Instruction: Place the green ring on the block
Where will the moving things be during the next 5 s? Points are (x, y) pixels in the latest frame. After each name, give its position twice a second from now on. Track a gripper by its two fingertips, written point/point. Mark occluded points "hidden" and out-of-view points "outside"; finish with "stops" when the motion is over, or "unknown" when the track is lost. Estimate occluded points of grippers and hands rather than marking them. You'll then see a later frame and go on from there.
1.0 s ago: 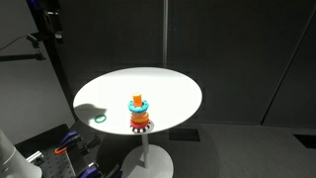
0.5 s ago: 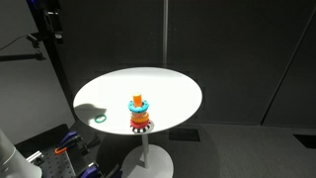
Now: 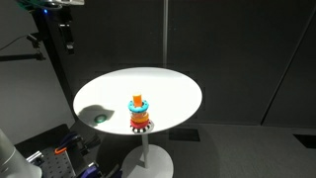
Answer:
gripper: (71, 55)/(69, 52) (82, 72)/(79, 67) (83, 80)/(80, 75) (85, 84)/(82, 79) (95, 93)/(91, 87) (101, 105)/(96, 98) (102, 117)/(98, 109) (104, 121)/(99, 113) (105, 122)/(100, 115) (107, 120)/(103, 115) (110, 119)/(107, 113)

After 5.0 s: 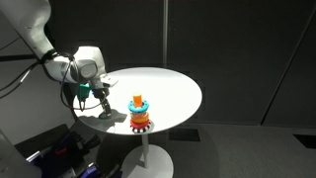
green ring: (105, 116) (109, 109) (115, 101) (123, 94) (128, 92) (132, 93) (136, 93) (137, 97) (137, 101) stops
gripper: (110, 119)/(107, 113) (113, 114)/(110, 108) (120, 104)/(118, 99) (128, 97)/(126, 91) (134, 94)/(133, 88) (137, 95)/(136, 89) (141, 97)/(140, 91) (142, 97)/(141, 90) (140, 105)/(139, 97) (138, 107)/(137, 96) (132, 103)/(131, 92)

